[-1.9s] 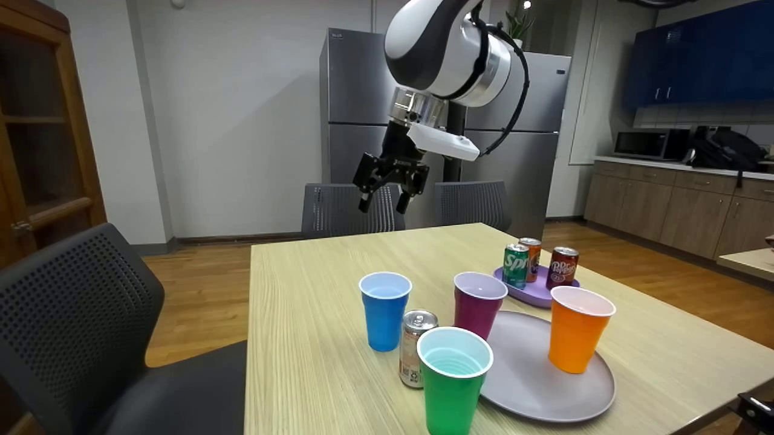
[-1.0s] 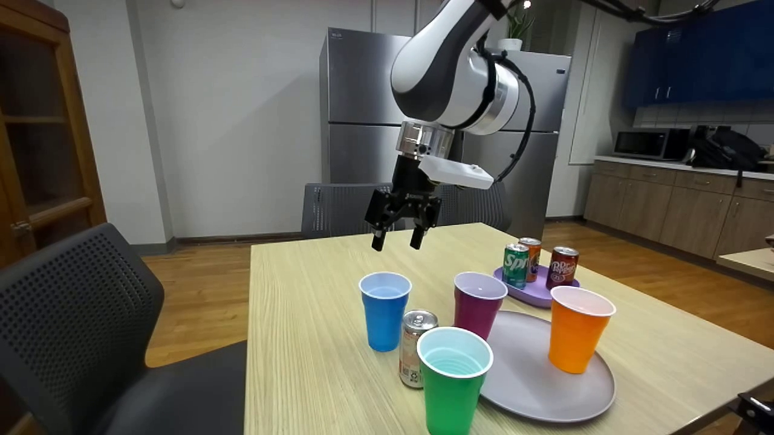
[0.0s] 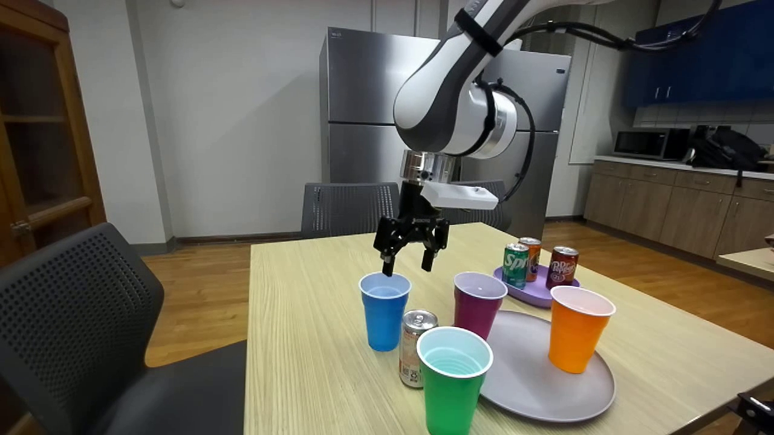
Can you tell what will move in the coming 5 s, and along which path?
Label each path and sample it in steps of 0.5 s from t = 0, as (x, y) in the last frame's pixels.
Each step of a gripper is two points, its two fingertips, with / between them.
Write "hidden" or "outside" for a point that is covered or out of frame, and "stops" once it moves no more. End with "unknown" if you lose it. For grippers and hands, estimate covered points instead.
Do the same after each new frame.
blue plastic cup: (385, 311) (385, 311) (385, 311) (384, 310) (381, 306) (375, 298) (376, 268) (391, 242) (413, 239) (433, 239) (452, 239)
gripper: (424, 270)/(390, 276) (419, 275)/(383, 281) (420, 279)/(384, 285) (412, 287)/(390, 291) (401, 286)/(399, 286) (395, 278)/(393, 278) (394, 250)/(392, 250) (410, 226)/(408, 226) (435, 223)/(433, 223) (461, 225)/(459, 225) (469, 227)/(467, 227)

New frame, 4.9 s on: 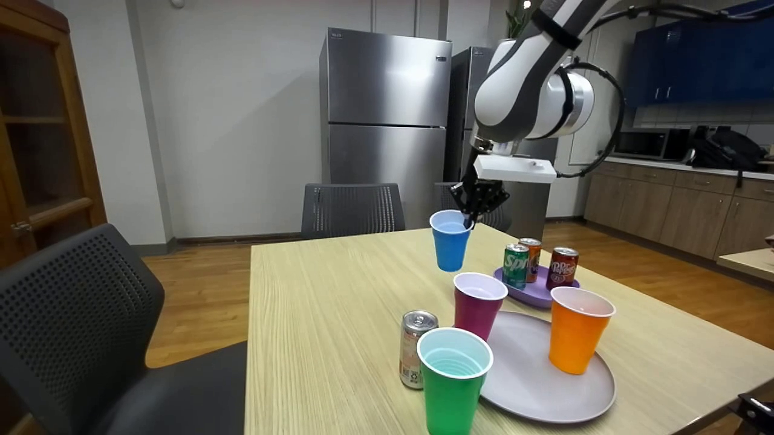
blue plastic cup: (451, 239) (456, 241) (463, 244) (470, 250) (487, 257) (502, 266) (510, 277) (516, 286) (519, 289) (522, 293) (525, 299)
gripper: (469, 227)/(467, 227) (472, 232)/(470, 231) (483, 233)/(482, 233) (489, 242)/(487, 242) (507, 245)/(506, 245) (522, 254)/(521, 254) (529, 263)/(527, 263) (536, 272)/(535, 272) (540, 276)/(538, 275) (543, 278)/(541, 278) (545, 279)/(540, 279)

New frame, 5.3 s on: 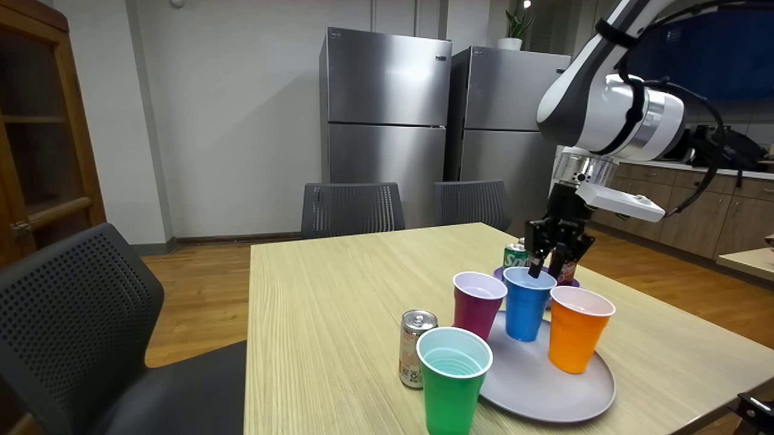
gripper: (551, 280)/(535, 277) (554, 279)/(533, 276) (561, 263)/(530, 260) (553, 238)/(521, 236) (523, 211)/(493, 211) (479, 196)/(447, 195) (446, 189)/(412, 186) (429, 189)/(393, 187) (429, 191)/(393, 190) (435, 212)/(400, 213) (445, 238)/(409, 244)

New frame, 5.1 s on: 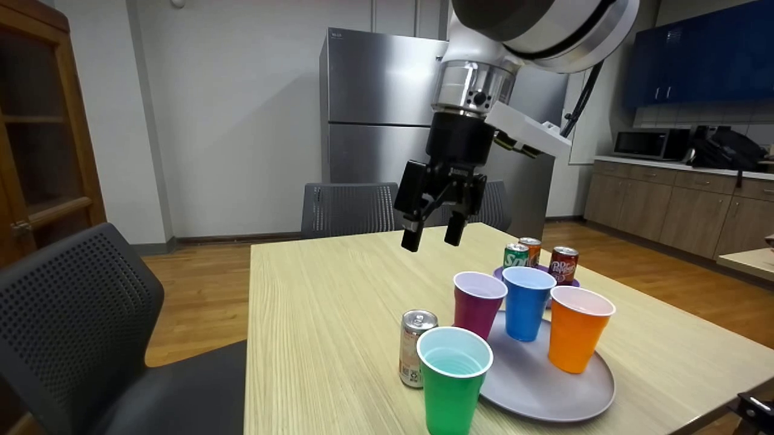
green plastic cup: (453, 381) (453, 381) (453, 381) (453, 381) (453, 381) (453, 381) (453, 381) (454, 382) (452, 371) (458, 351) (473, 336)
gripper: (448, 243)/(412, 249) (472, 273)/(437, 286) (483, 293)/(443, 307) (491, 318)/(448, 333) (496, 334)/(450, 349) (504, 346)/(457, 361) (495, 362)/(472, 370) (484, 368)/(482, 368) (478, 354)/(475, 355) (491, 338)/(489, 339) (500, 317)/(497, 318)

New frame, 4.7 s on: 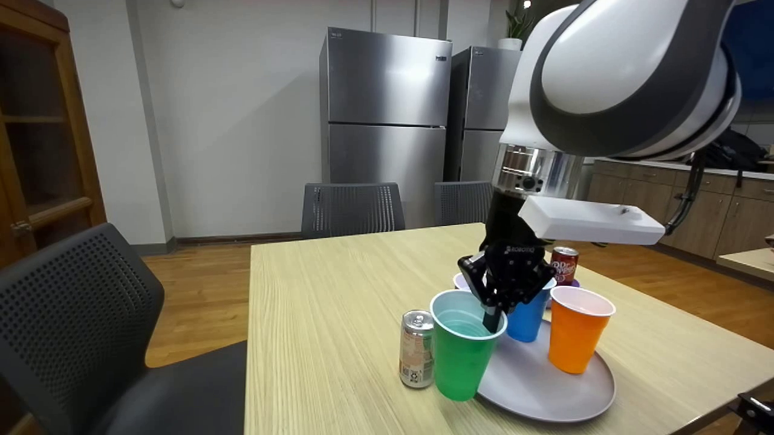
green plastic cup: (464, 343) (481, 330) (496, 326) (509, 337) (521, 348) (528, 352) stops
gripper: (493, 328)/(490, 328) (508, 312)/(506, 312) (525, 312)/(523, 312) (539, 324)/(536, 324) (550, 335)/(548, 335) (557, 340)/(554, 340) (570, 337)/(541, 337) (582, 319)/(528, 319) (583, 283)/(531, 286) (572, 257)/(519, 261) (552, 250)/(498, 255)

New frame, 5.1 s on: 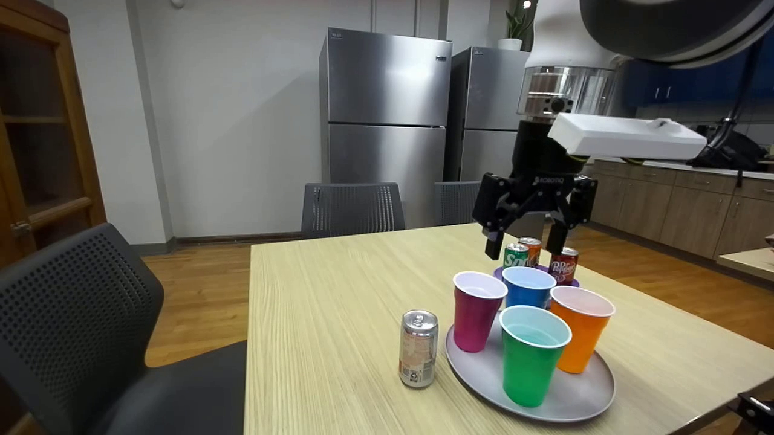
silver soda can: (418, 349) (418, 349) (418, 349) (418, 349) (418, 349) (418, 349) (418, 349) (418, 349) (418, 349) (414, 350) (403, 336)
gripper: (549, 251)/(495, 256) (523, 251)/(467, 256) (521, 259)/(465, 266) (494, 279)/(441, 289) (469, 299)/(419, 314) (451, 312)/(404, 329) (442, 323)/(397, 340) (440, 326)/(396, 344) (437, 330)/(399, 346) (432, 334)/(403, 346) (420, 320)/(392, 331)

